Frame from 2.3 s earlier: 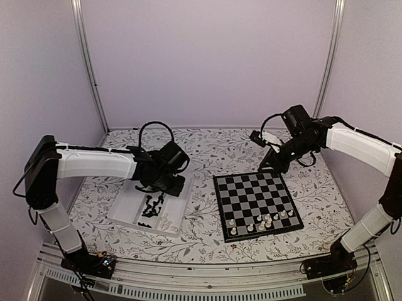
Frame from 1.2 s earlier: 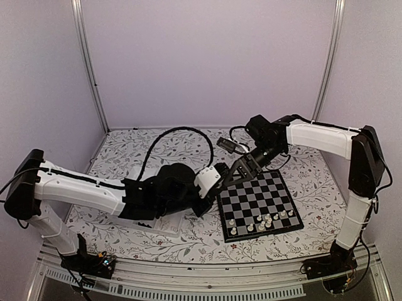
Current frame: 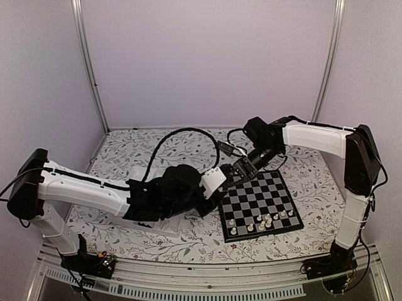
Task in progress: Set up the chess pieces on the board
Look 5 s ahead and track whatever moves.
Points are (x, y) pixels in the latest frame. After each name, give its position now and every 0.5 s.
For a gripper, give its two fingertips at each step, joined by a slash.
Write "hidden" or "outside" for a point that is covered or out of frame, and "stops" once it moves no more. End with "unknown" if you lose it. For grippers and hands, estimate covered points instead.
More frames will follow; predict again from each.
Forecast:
white pawn: hidden (237, 198) (242, 216) (247, 219) stops
robot's left gripper: (218, 182)/(227, 193) (184, 162)/(198, 173) (167, 161)/(182, 166) (166, 162)/(180, 166) (165, 163)/(180, 167) (167, 166)/(181, 170) (165, 173)/(179, 178) (167, 178)/(180, 183) (167, 180)/(180, 185) (168, 182)/(181, 187) (165, 203)/(173, 205)
robot's right gripper: (224, 187)/(224, 187) (240, 196)/(240, 195) (244, 215)/(244, 214) (248, 218)/(248, 216) (250, 219)/(250, 217) (249, 220)/(250, 215) (246, 217)/(246, 211) (244, 220)/(245, 213) (243, 220)/(244, 214) (244, 220)/(244, 214) (243, 190)/(244, 183)

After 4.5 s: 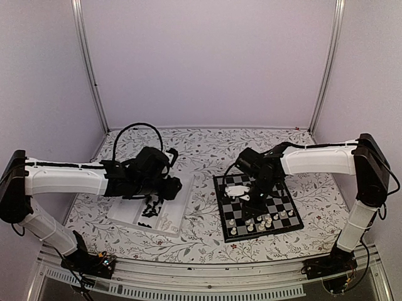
white knight: (166, 225) (166, 225) hidden hidden hidden hidden (174, 205) (177, 206) stops
robot's left gripper: (168, 182)/(181, 187) (165, 205)/(173, 208) (160, 222)/(168, 225) (165, 223)/(170, 225) (161, 221)/(165, 223) (167, 212)/(170, 215) (170, 206)/(173, 209) (176, 208)/(178, 210) (177, 207)/(180, 209) (179, 208)/(181, 210) (176, 207)/(182, 212)
robot's right gripper: (243, 220)/(244, 213) (244, 189)/(245, 183) (245, 193)/(246, 187) (244, 194)/(246, 188) (236, 183)/(238, 177) (206, 182)/(207, 179) (185, 201)/(185, 200) (181, 202)/(181, 201) stops

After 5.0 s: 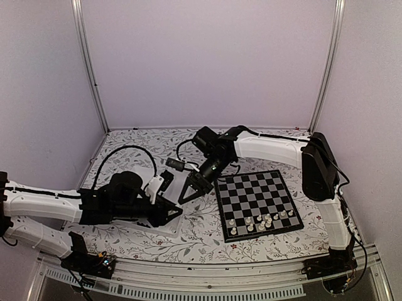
white knight: (178, 206) (179, 201) (187, 198) (230, 193) (281, 217) (285, 219) stops
robot's left gripper: (176, 207)/(182, 212) (175, 209)/(181, 214) (173, 209)/(174, 210) (171, 204)/(173, 205) (175, 199)/(176, 200) (176, 200)/(177, 201) (176, 201)/(177, 202) (176, 201)/(177, 202) (175, 204)/(176, 204) stops
robot's right gripper: (180, 203)/(180, 202) (183, 196)/(183, 196) (185, 196)/(185, 195) (234, 187)/(234, 186) (285, 214)/(285, 213) (288, 216)/(288, 215) (288, 218)/(288, 217) (287, 220)/(288, 215) (285, 212)/(285, 208) (288, 216)/(288, 213) (288, 216)/(288, 212)

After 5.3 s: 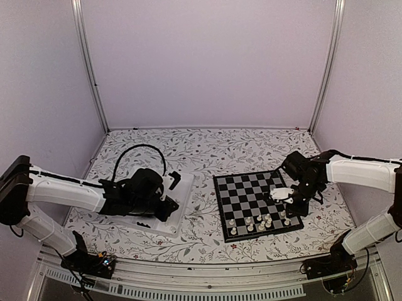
white rook: (161, 224) (161, 224) (161, 224) (161, 224) hidden hidden hidden (212, 207) (217, 213) hidden (209, 210)
robot's left gripper: (175, 206)/(177, 207) (176, 206)/(177, 207) (177, 207)/(178, 208) (176, 205)/(178, 206) (176, 205)/(177, 206) (177, 208)/(179, 208) (196, 206)/(197, 207) (213, 212)/(213, 213) (214, 219)/(215, 220) (216, 220)/(216, 220) (203, 213)/(205, 216)
robot's right gripper: (288, 216)/(289, 212) (288, 215)/(288, 214) (284, 204)/(284, 203) (277, 212)/(277, 211) (276, 215)/(277, 212) (271, 209)/(272, 202) (238, 174)/(239, 168) (222, 201)/(219, 189) (223, 213)/(218, 201) (219, 221)/(214, 211) (219, 214)/(217, 209)

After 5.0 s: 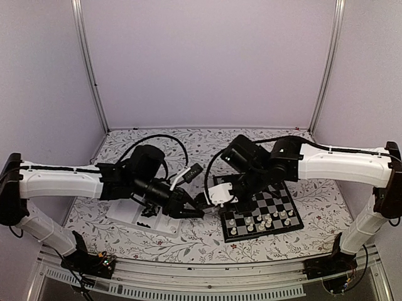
white rook: (209, 210) (224, 178) (223, 177) (235, 178) (247, 179) hidden (242, 204) (242, 204) (242, 204) (242, 203) (274, 194)
robot's left gripper: (201, 211)/(203, 215) (209, 173)/(214, 181) (219, 174)/(223, 183) (226, 177)/(227, 179) (244, 176)/(246, 178) (244, 200)/(245, 201) (239, 200)/(245, 209) (189, 175)/(198, 182) (183, 179)/(192, 185) stops
robot's right gripper: (220, 211)/(218, 206) (226, 184)/(225, 180) (224, 184)/(223, 181) (226, 185)/(225, 181) (280, 185)/(283, 177) (287, 186)/(291, 178) (277, 190)/(280, 183) (252, 200)/(254, 192) (241, 205)/(242, 196) (241, 201)/(241, 199) (275, 192)/(276, 190)

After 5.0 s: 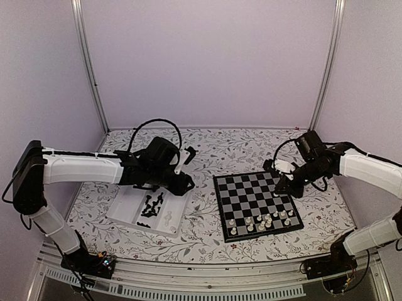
white rook: (276, 194) (294, 212) (296, 220) stops
white bishop: (168, 219) (168, 219) (168, 219) (168, 219) (168, 219) (168, 219) hidden hidden hidden hidden (194, 185)
robot's left gripper: (184, 181)/(193, 186) (184, 181)/(193, 187) (184, 182)/(193, 188) (184, 182)/(193, 188) (181, 186)/(190, 192) (162, 207)/(168, 210) (164, 220)/(171, 222) (166, 224)/(170, 225) (163, 222)/(165, 223) (172, 203)/(173, 204) (188, 196)/(190, 197)
robot's right gripper: (275, 192)/(276, 190) (296, 211)/(297, 209) (296, 219)/(297, 217) (294, 218)/(294, 215) (295, 220)/(295, 213) (287, 199)/(290, 190) (284, 198)/(286, 190) (283, 198)/(285, 190) (269, 177)/(271, 169) (232, 166)/(232, 162) (203, 182)/(202, 179)

